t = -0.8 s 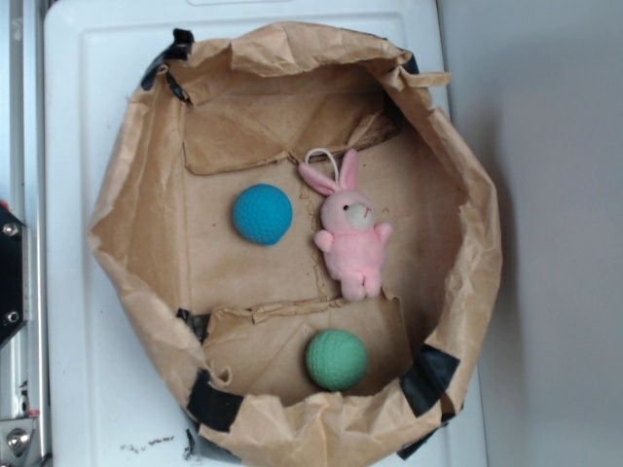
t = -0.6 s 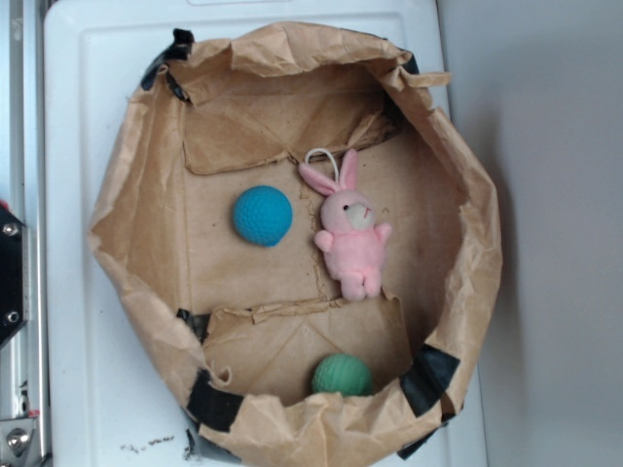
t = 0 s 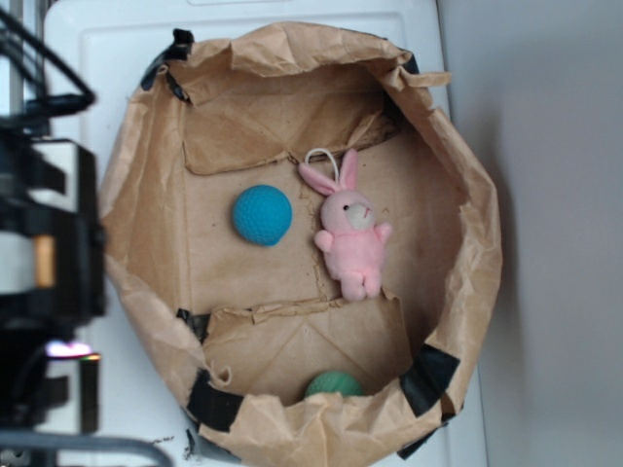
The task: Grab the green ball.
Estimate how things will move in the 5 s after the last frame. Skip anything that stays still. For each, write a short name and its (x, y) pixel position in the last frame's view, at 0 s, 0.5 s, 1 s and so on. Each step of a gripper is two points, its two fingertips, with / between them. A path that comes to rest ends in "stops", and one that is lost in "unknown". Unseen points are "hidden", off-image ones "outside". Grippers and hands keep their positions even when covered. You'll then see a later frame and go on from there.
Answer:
green ball: (334, 400) (344, 393) (343, 392) (344, 392) (344, 392) (344, 392) (345, 394) (344, 396) (357, 393) (371, 389) (371, 379)
blue ball: (262, 215) (262, 215) (262, 215) hidden (262, 215) hidden (265, 214) (269, 213) hidden hidden (263, 191)
black robot gripper: (54, 199)/(54, 326) (212, 173)/(212, 294) (203, 164)/(200, 282) (247, 170)/(230, 279) (326, 146)/(287, 238) (332, 186)/(283, 272) (350, 267)/(292, 346) (368, 335)/(304, 395) (391, 358)/(325, 400) (404, 367)/(342, 397) (400, 360)/(343, 387)

